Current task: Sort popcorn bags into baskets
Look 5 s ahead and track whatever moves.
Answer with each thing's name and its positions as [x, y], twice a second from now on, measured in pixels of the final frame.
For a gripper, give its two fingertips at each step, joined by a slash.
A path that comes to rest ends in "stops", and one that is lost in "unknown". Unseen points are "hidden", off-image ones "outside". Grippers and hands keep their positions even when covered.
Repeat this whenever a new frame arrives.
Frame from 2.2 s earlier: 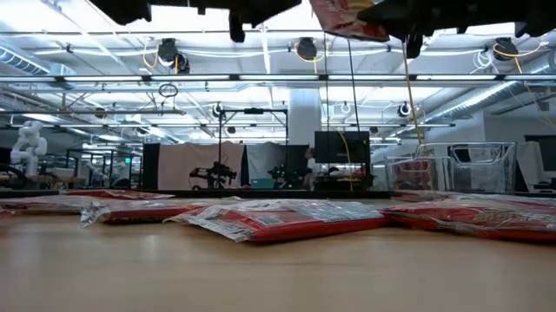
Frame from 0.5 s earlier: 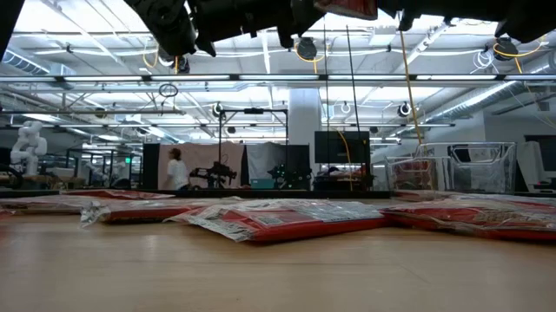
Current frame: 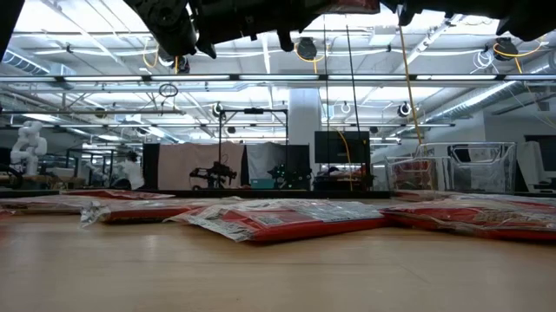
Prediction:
red popcorn bag: [349, 2] [352, 4] [353, 3] [357, 1] [366, 5] [386, 27] [406, 63] [407, 107] [415, 135] [420, 155] [428, 169]
robot's left gripper: outside [339, 3]/[339, 1] outside outside [344, 16]/outside [348, 48]/[354, 26] [363, 6]/outside outside outside outside [363, 4]/outside
robot's right gripper: outside outside/[367, 7] outside outside outside outside [414, 49]/[414, 49] [414, 101]/[415, 101] [422, 133]/[423, 133] [422, 143]/[423, 143] [421, 142]/[424, 143]

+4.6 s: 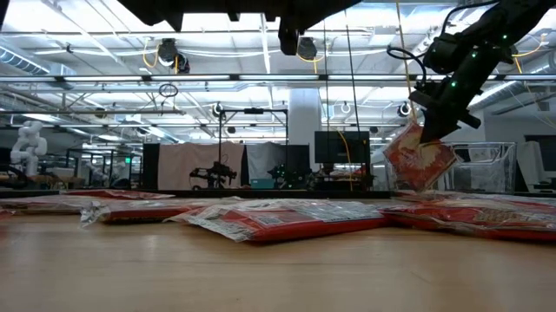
red popcorn bag: [420, 156] [430, 174] [438, 189] stops
red popcorn bag: [153, 211] [153, 211] [153, 211] [153, 211] [153, 211] [153, 211] [153, 211] [154, 211] [170, 211] [222, 191] [267, 137]
red popcorn bag: [282, 219] [282, 219] [282, 219] [282, 219] [282, 219] [282, 219] [282, 219] [282, 219] [284, 220] [295, 223] [301, 225]
red popcorn bag: [480, 218] [480, 218] [480, 218] [480, 218] [480, 218] [480, 218] [480, 218] [480, 218] [481, 218] [489, 219] [493, 220]
robot's left gripper: outside [362, 6]/outside [361, 13]/outside [357, 36]/[362, 19] [296, 127]/[305, 122] [259, 148]/[268, 145] [172, 182]/[181, 181] [167, 185]/[179, 185] [195, 214]/[205, 212] [233, 195]/[233, 195] [257, 105]/[257, 105]
robot's right gripper: [422, 142]/[423, 143] [421, 142]/[425, 143] [419, 135]/[426, 134] [400, 69]/[403, 77] [395, 75]/[393, 83] [388, 101]/[381, 105] [373, 109]/[365, 114] [387, 112]/[375, 116] [395, 108]/[381, 113] [389, 101]/[377, 108] [360, 95]/[359, 103]

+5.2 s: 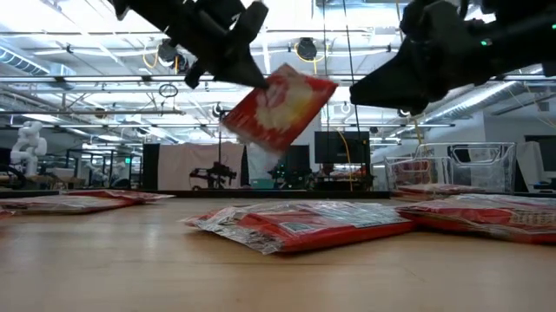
red popcorn bag: [280, 109] [293, 72] [301, 50] [307, 35] [313, 45] [336, 66] [359, 88] [387, 98] [416, 116] [419, 138] [421, 148]
robot's left gripper: [266, 84]/[267, 84] [277, 48]/[277, 48] [281, 32]/[281, 32] [285, 18]/[285, 18] [287, 19]/[292, 11] [269, 50]/[284, 35] [269, 59]/[280, 48] [272, 59]/[282, 48] [279, 58]/[288, 51] stops
robot's right gripper: [348, 94]/[350, 102] [328, 68]/[331, 77] [325, 35]/[326, 49] [324, 28]/[324, 33] [325, 42]/[325, 43] [346, 73]/[346, 74] [371, 80]/[371, 80] [395, 86]/[395, 87] [423, 106]/[424, 107] [419, 126]/[420, 127] [423, 136]/[423, 136]

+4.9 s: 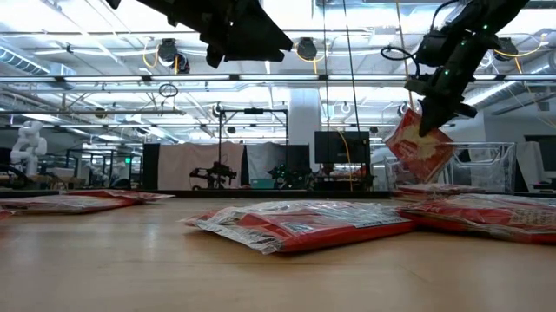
red popcorn bag: [420, 146] [427, 160] [435, 173] [440, 185] stops
robot's left gripper: [283, 57]/[290, 47] [283, 59]/[290, 49] [283, 59]/[291, 49] [283, 60]/[291, 50] [282, 63]/[290, 54] [282, 63]/[290, 54] [281, 64]/[289, 55] [274, 70]/[281, 61] [247, 99]/[254, 89] [189, 134]/[196, 132] [148, 163]/[162, 171]
robot's right gripper: [422, 134]/[422, 134] [424, 139]/[425, 139] [423, 139]/[427, 140] [418, 126]/[422, 127] [429, 160]/[430, 160] [434, 177]/[434, 177] [421, 165]/[421, 165] [388, 105]/[388, 105] [366, 103]/[366, 103] [366, 108]/[366, 108] [364, 101]/[364, 101]

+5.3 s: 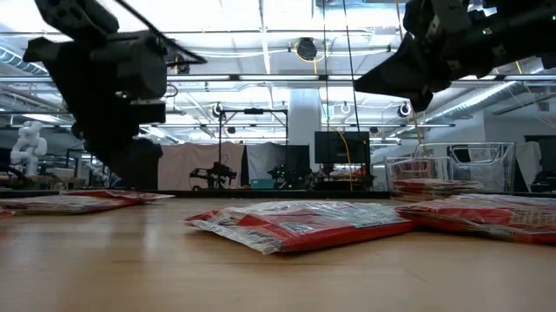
red popcorn bag: [116, 197] [115, 198] [149, 187] [216, 158] [229, 142] [244, 119] [247, 120] [244, 137] [245, 156] [254, 168] [261, 160]
robot's left gripper: [130, 177]/[146, 190] [128, 200]/[135, 207] [174, 174]/[174, 174] [220, 114]/[220, 114] [226, 93]/[226, 93] [233, 63]/[233, 63] [236, 34]/[236, 34] [246, 95]/[246, 95] [257, 132]/[257, 132] [258, 136]/[258, 136] [267, 124]/[267, 124]
robot's right gripper: [355, 87]/[355, 87] [355, 89]/[355, 89] [357, 101]/[357, 101] [334, 79]/[334, 80] [320, 89]/[326, 111] [302, 93]/[308, 124] [283, 85]/[287, 113] [285, 116]/[293, 146] [289, 140]/[301, 169] [297, 157]/[311, 187] [285, 145]/[298, 174]

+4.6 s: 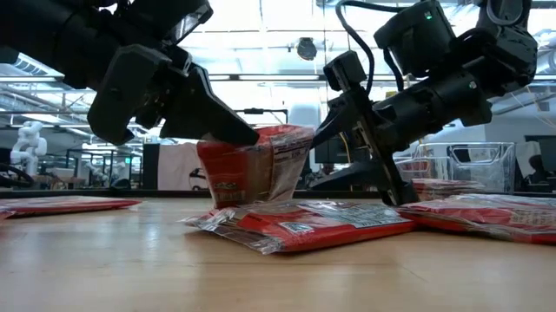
red popcorn bag: [254, 170] [263, 156] [269, 141] [277, 128] [309, 94] [355, 86] [387, 104] [403, 130] [419, 155] [420, 164] [423, 171]
robot's left gripper: [257, 137]/[257, 137] [269, 124]/[269, 124] [277, 111]/[277, 111] [258, 116]/[264, 119] [244, 91]/[254, 91] [258, 121]/[265, 123] [265, 128]/[272, 129] [265, 131]/[271, 132] [270, 128]/[276, 128] stops
robot's right gripper: [296, 157]/[311, 187] [283, 143]/[296, 171] [283, 142]/[289, 156] [278, 118]/[278, 119] [318, 82]/[319, 82] [365, 62]/[366, 62] [402, 95]/[402, 96] [426, 114]/[427, 114] [424, 141]/[424, 141] [425, 144]/[428, 145] [420, 139]/[427, 138]

